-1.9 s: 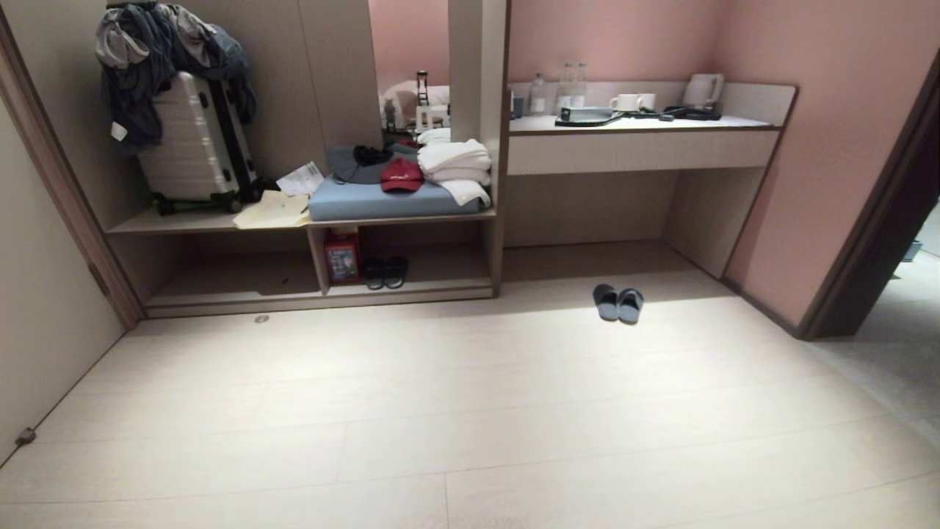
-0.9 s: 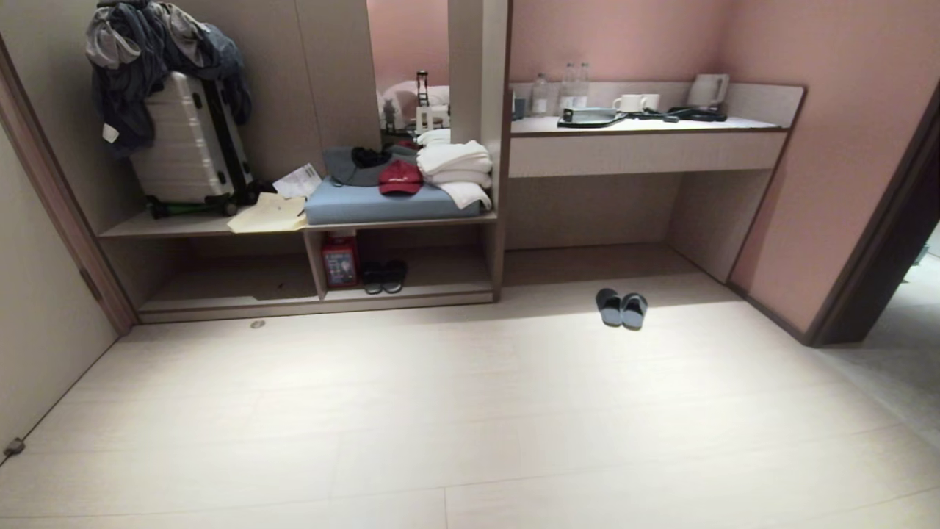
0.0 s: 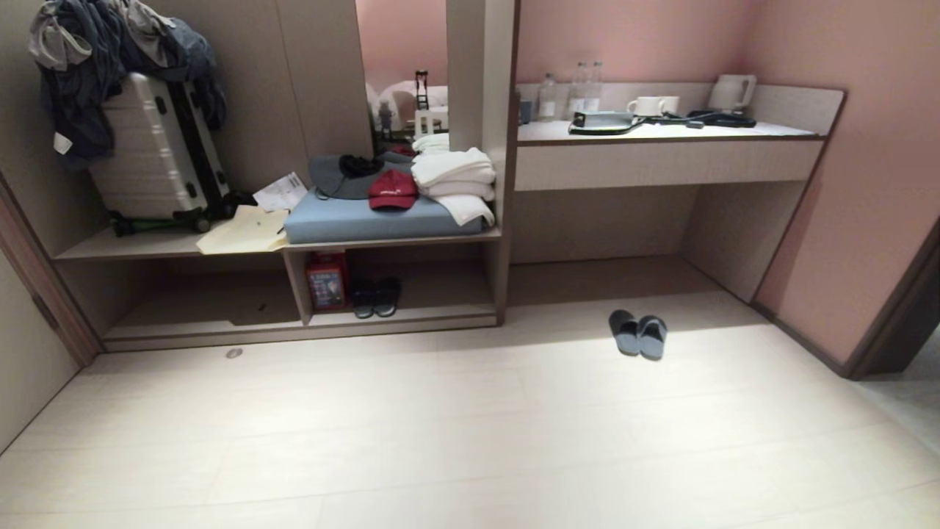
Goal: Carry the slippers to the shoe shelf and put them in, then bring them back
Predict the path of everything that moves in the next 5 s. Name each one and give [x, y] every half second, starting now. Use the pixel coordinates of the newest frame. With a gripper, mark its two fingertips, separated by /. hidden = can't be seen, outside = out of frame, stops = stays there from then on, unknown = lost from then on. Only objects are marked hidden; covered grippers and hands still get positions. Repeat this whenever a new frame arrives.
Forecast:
grey fabric slipper: [624, 332] [634, 348] [646, 366] [660, 387] [674, 411] [681, 424] [688, 436] [694, 447] [667, 450] [635, 451] [604, 454]
grey fabric slipper: [652, 336] [663, 354] [677, 372] [692, 394] [710, 418] [719, 433] [726, 445] [734, 458] [707, 460] [675, 462] [642, 464]

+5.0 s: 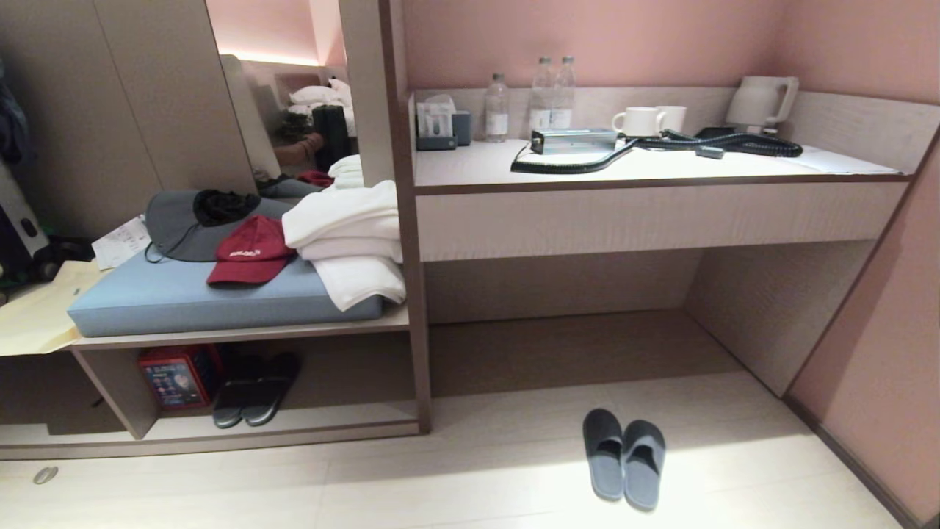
grey fabric slipper: [604, 454] [585, 449] [567, 444] [549, 438] [551, 415] [553, 392] [556, 370] [559, 348] [564, 326] [570, 304] [579, 282]
grey fabric slipper: [642, 464] [623, 460] [604, 455] [586, 450] [589, 426] [591, 404] [595, 383] [601, 360] [607, 340] [616, 319] [627, 297]

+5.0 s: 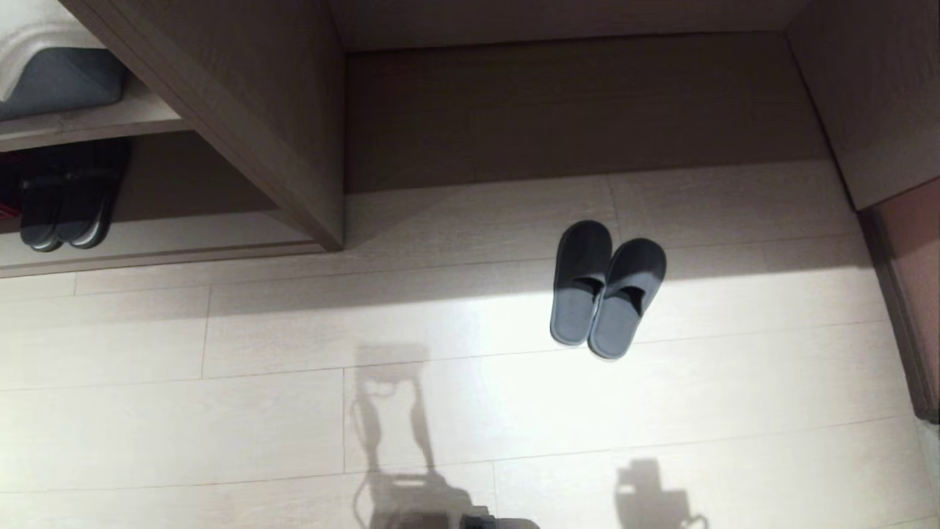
grey fabric slipper: [579, 282] [590, 258] [603, 234] [621, 206] [645, 175] [657, 162] stops
grey fabric slipper: [627, 297] [641, 275] [659, 253] [682, 228] [713, 202] [727, 192] stops
robot's right gripper: outside outside outside outside outside outside outside outside [756, 256]/[780, 250] [668, 216]/[727, 206] [655, 189]/[727, 181]

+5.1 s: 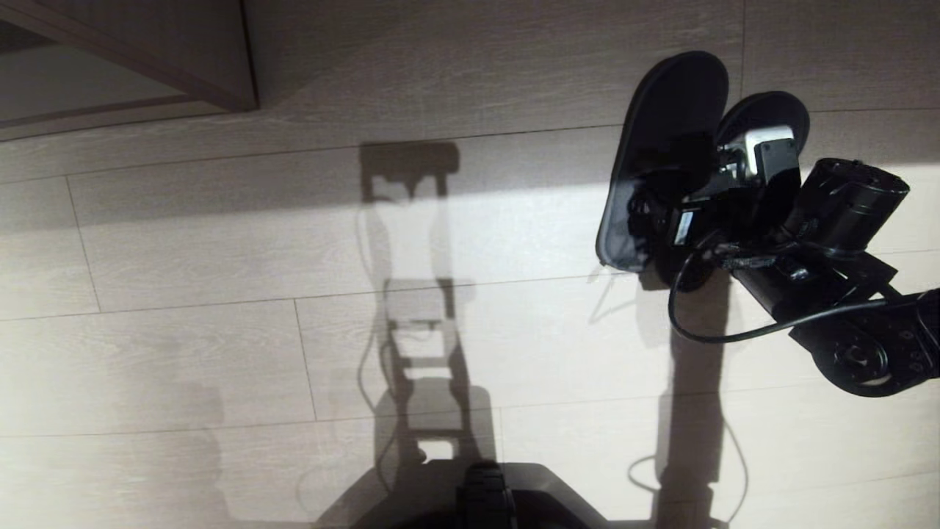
grey fabric slipper: [660, 160] [660, 157] [659, 156] [659, 154] [658, 153] [656, 151] [656, 151] [657, 151] [662, 151] [685, 157] [764, 162]
grey fabric slipper: [730, 190] [738, 177] [742, 170] [746, 163] [749, 156] [746, 153] [746, 153] [747, 152] [750, 144] [766, 130] [806, 126]
robot's right gripper: [654, 179]/[728, 172] [653, 158]/[733, 149] [673, 145]/[762, 139] [676, 138]/[765, 133] [676, 134]/[764, 124] [665, 142]/[750, 129] [678, 150]/[765, 135] [679, 145]/[764, 133] [710, 121]/[726, 119] [724, 121]/[727, 120] [810, 103]/[813, 102]

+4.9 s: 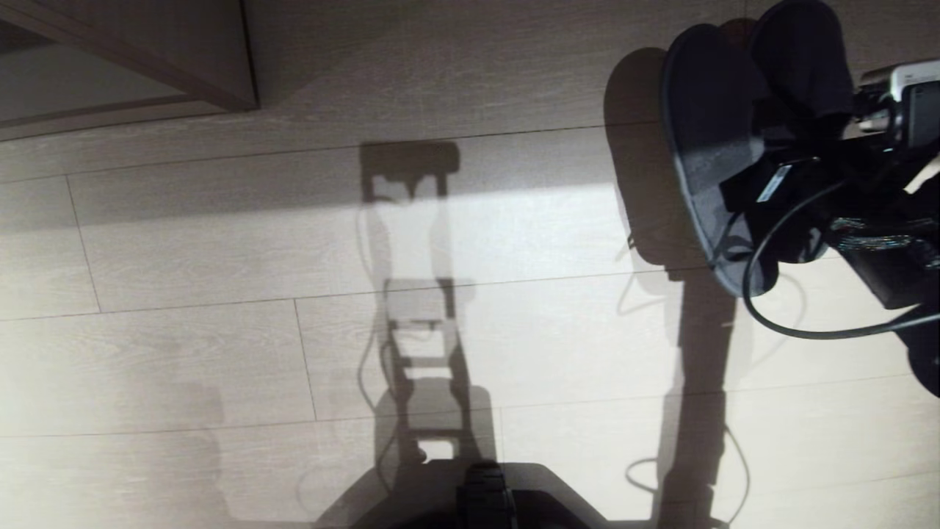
grey fabric slipper: [720, 154] [885, 185] hidden hidden hidden [901, 482] [877, 491] [863, 497] stops
grey fabric slipper: [806, 126] hidden hidden hidden hidden [929, 409] [917, 423] [911, 440] stops
robot's right gripper: [775, 106]/[778, 106] outside outside outside outside outside outside outside stops

